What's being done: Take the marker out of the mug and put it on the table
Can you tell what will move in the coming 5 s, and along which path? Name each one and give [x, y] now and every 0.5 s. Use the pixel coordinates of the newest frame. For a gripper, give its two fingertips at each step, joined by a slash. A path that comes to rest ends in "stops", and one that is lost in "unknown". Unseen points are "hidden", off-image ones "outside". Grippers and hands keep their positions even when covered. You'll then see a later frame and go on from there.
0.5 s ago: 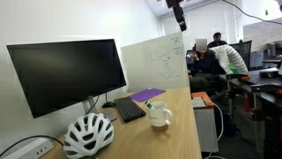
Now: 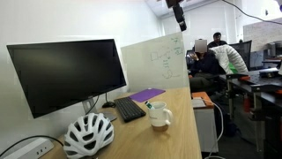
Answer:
green and white marker: [154, 112] [154, 112] [154, 112] [154, 112] [154, 112] [154, 112] [154, 112] [154, 112] [154, 111] [154, 93] [163, 80]
gripper: [184, 29]/[183, 30] [168, 45]/[167, 46] [158, 72]/[160, 75] [155, 81]/[158, 86] [158, 87]/[160, 91] [161, 95]/[161, 97] [157, 103]/[157, 105] [153, 108]/[154, 111] [151, 109]/[152, 111] [152, 93]/[152, 94] [160, 76]/[160, 77]

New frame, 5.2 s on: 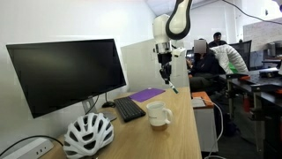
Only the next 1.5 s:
green and white marker: [170, 83] [168, 92] [166, 101] [165, 108]
gripper: [168, 83]/[167, 84] [170, 100]/[168, 101] [165, 100]/[159, 103] [156, 87]/[149, 91]

